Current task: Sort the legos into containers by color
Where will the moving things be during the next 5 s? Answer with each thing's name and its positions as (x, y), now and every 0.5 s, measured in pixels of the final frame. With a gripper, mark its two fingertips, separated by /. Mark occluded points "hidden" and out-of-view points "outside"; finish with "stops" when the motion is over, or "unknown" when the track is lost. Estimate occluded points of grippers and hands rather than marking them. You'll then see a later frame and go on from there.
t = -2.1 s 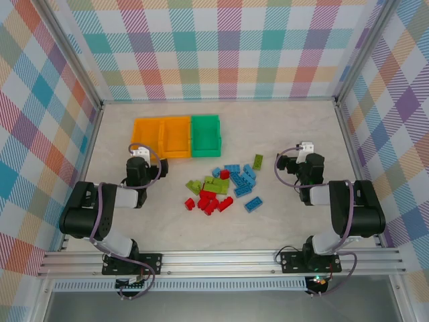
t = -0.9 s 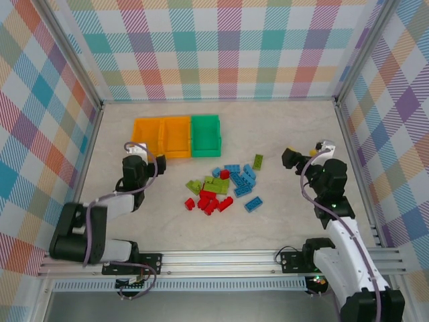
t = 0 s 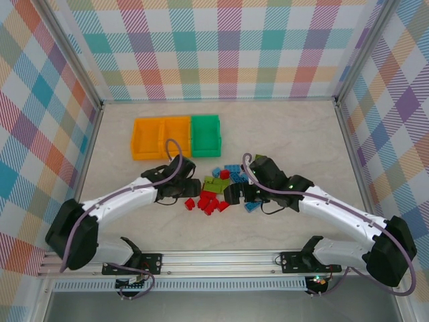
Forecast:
robot's left gripper: (182, 189)/(196, 188) (193, 182)/(203, 183) (195, 181)/(199, 182) (160, 138)/(164, 137) (139, 137)/(147, 133) (155, 122)/(167, 119) (169, 164)/(182, 176) (174, 176)/(186, 198) (175, 178)/(187, 202) (175, 179)/(187, 203) (165, 169)/(182, 192)
robot's right gripper: (226, 195)/(247, 192) (232, 197)/(253, 194) (232, 197)/(253, 194) (232, 194)/(253, 192) (236, 194)/(256, 192) (233, 191)/(255, 188) (225, 176)/(240, 172) (219, 177)/(231, 175) (219, 174)/(228, 172) (219, 172)/(225, 171) (219, 157)/(225, 155)

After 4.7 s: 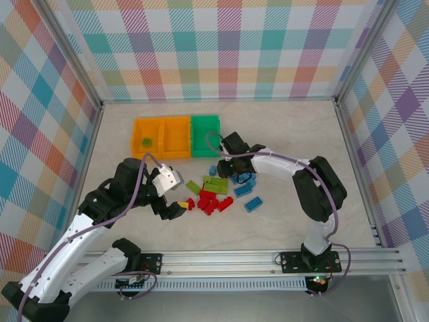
small red brick: hidden (188, 139) hidden (178, 140) stops
small blue brick: (213, 171) (213, 171) (213, 171) (213, 171) (213, 171) (213, 171) hidden hidden hidden (207, 140) (207, 140)
robot's left gripper: (175, 179)/(187, 203) (143, 159)/(168, 174) (130, 158)/(157, 168) (144, 160)/(168, 174) (166, 166)/(183, 184) (164, 166)/(182, 184) (165, 166)/(183, 185) (162, 165)/(181, 182) (158, 165)/(178, 180) (155, 164)/(176, 166) (177, 186)/(190, 177)
robot's right gripper: (221, 172)/(227, 170) (201, 144)/(206, 142) (173, 136)/(180, 131) (193, 145)/(203, 137) (218, 170)/(229, 164) (205, 162)/(218, 162) (212, 169)/(215, 169) (204, 139)/(207, 138) (200, 141)/(208, 138) (210, 146)/(227, 138) (233, 184)/(253, 175)

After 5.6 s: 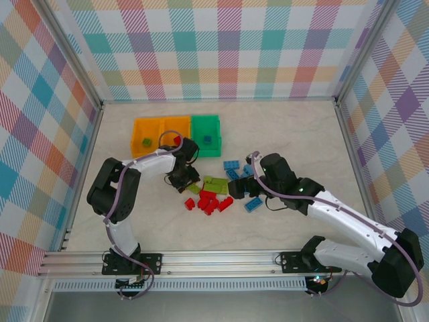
small green brick: (147, 142) (147, 142) hidden hidden hidden (145, 132) stops
long green brick: (193, 187) (188, 185) (158, 153) (146, 142) stops
robot's left gripper: (186, 189)/(194, 184) (185, 186)/(190, 183) (149, 155)/(154, 151) (135, 132)/(143, 127) (140, 131)/(151, 125) (144, 171)/(159, 176) (148, 184)/(165, 202) (148, 173)/(168, 193) (150, 171)/(172, 186) (142, 167)/(166, 180) (144, 169)/(168, 178)
robot's right gripper: (230, 185)/(249, 178) (230, 183)/(250, 176) (231, 183)/(250, 177) (233, 184)/(253, 179) (214, 195)/(234, 187) (182, 204)/(195, 192) (184, 206)/(192, 198) (183, 185)/(188, 180) (171, 139)/(177, 135) (168, 142)/(178, 135) (201, 157)/(218, 146)

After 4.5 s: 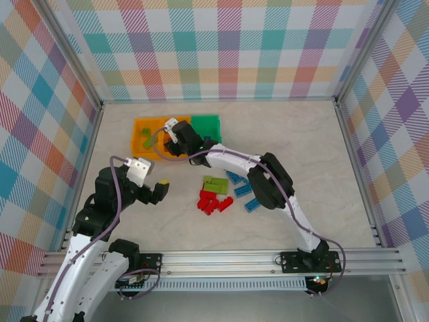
long blue brick: hidden hidden (231, 165) (231, 165) (231, 165) hidden hidden hidden hidden (204, 144) hidden
robot's left gripper: (142, 167)/(166, 180) (144, 169)/(168, 178) (173, 169)/(187, 188) (172, 178)/(186, 196) (169, 176)/(184, 195) (168, 176)/(184, 194) (171, 177)/(185, 196) (165, 169)/(183, 185) (156, 166)/(178, 178) (160, 166)/(181, 165) (199, 176)/(215, 175)
robot's right gripper: (168, 142)/(178, 135) (200, 157)/(217, 146) (214, 159)/(237, 153) (219, 165)/(239, 160) (223, 164)/(238, 161) (223, 168)/(242, 164) (224, 167)/(237, 165) (204, 140)/(216, 134) (197, 136)/(212, 127) (215, 158)/(233, 148) (238, 204)/(256, 199)

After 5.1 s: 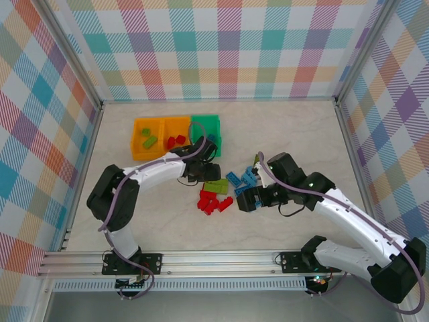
long red brick: (225, 204) (225, 204) (225, 204) (225, 204) (225, 204) (225, 204) (225, 204) hidden (192, 160) (172, 146) hidden
robot's left gripper: (200, 177)/(216, 176) (203, 178)/(210, 177) (187, 150)/(194, 149) (144, 132)/(150, 129) (141, 127)/(151, 121) (175, 156)/(191, 170) (177, 188)/(183, 215) (179, 189)/(183, 217) (150, 156)/(173, 173) (113, 150)/(144, 153) (113, 151)/(144, 153)
robot's right gripper: (239, 204)/(257, 198) (240, 202)/(260, 198) (244, 193)/(265, 190) (246, 194)/(266, 191) (245, 193)/(266, 191) (223, 207)/(244, 199) (215, 209)/(233, 198) (219, 207)/(230, 200) (195, 173)/(205, 163) (166, 144)/(176, 135) (172, 149)/(186, 136)

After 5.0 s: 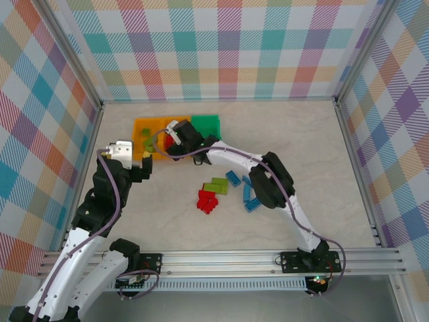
long blue brick: (233, 179) hidden hidden (233, 179) (233, 179) hidden hidden hidden (204, 136) stops
robot's left gripper: (113, 151)/(144, 153) (151, 155)/(174, 170) (182, 173)/(194, 195) (179, 172)/(192, 195) (179, 172)/(192, 195) (176, 170)/(190, 192) (173, 169)/(188, 191) (173, 169)/(189, 190) (181, 167)/(202, 174) (205, 203)/(220, 209) (212, 200)/(221, 204)
robot's right gripper: (171, 149)/(185, 136) (215, 166)/(235, 155) (227, 177)/(241, 171) (223, 175)/(234, 169) (228, 177)/(234, 174) (213, 136)/(220, 133) (195, 124)/(202, 121) (206, 135)/(220, 128) (239, 190)/(259, 184) (246, 202)/(266, 198) (246, 201)/(266, 198)

